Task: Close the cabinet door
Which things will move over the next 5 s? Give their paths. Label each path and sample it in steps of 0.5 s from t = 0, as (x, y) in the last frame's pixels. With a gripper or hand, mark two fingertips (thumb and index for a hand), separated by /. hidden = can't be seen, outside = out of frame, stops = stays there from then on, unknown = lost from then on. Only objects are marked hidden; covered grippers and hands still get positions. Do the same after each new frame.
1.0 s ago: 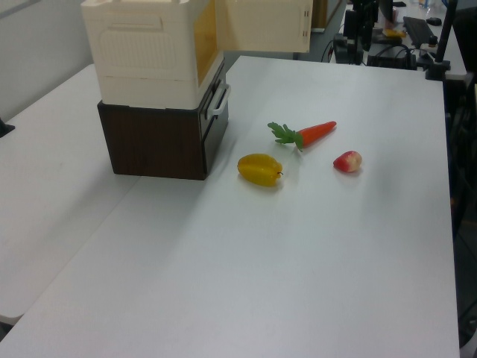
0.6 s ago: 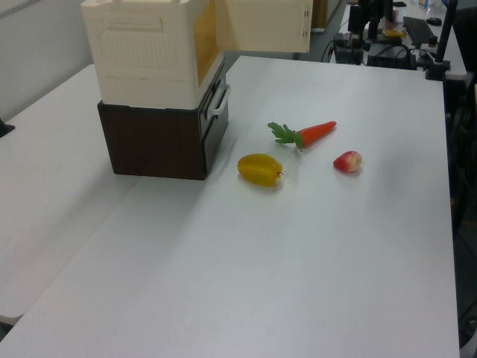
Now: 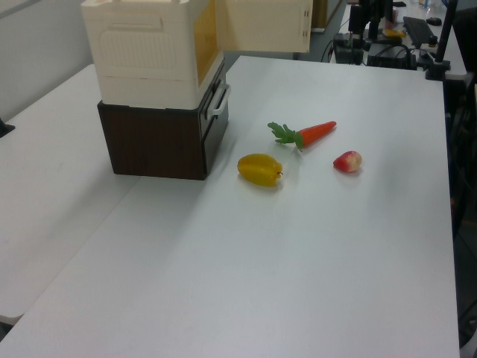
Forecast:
cream cabinet door with orange handle: (264, 19) (264, 19) (264, 19) (264, 19) (264, 19) (264, 19) (263, 21) (260, 27) (250, 32) (234, 35) (214, 38)
human hand: outside outside outside outside outside outside (474, 25)/(473, 19) (473, 28)/(470, 22) (472, 30)/(468, 26) (467, 31)/(462, 27) (460, 33)/(454, 29)
gripper: (373, 39)/(358, 49) (373, 39)/(358, 49) (368, 38)/(358, 48) (359, 35)/(356, 44) (341, 28)/(341, 31) (309, 33)/(310, 36) (301, 35)/(301, 35) (285, 42)/(285, 42) (266, 52)/(266, 52) (242, 55)/(242, 55) (213, 67)/(213, 67)

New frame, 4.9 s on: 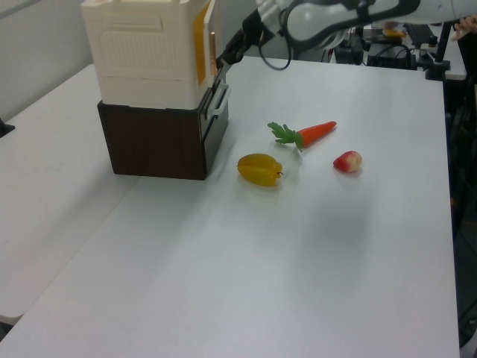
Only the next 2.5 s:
human hand: (461, 33)/(455, 28) (459, 34)/(453, 30) (468, 39)/(463, 35) outside outside outside
gripper: (216, 65)/(216, 65) (205, 68)/(205, 68) (205, 68)/(205, 68) (233, 76)/(233, 76) (321, 67)/(321, 67) (350, 65)/(343, 69)

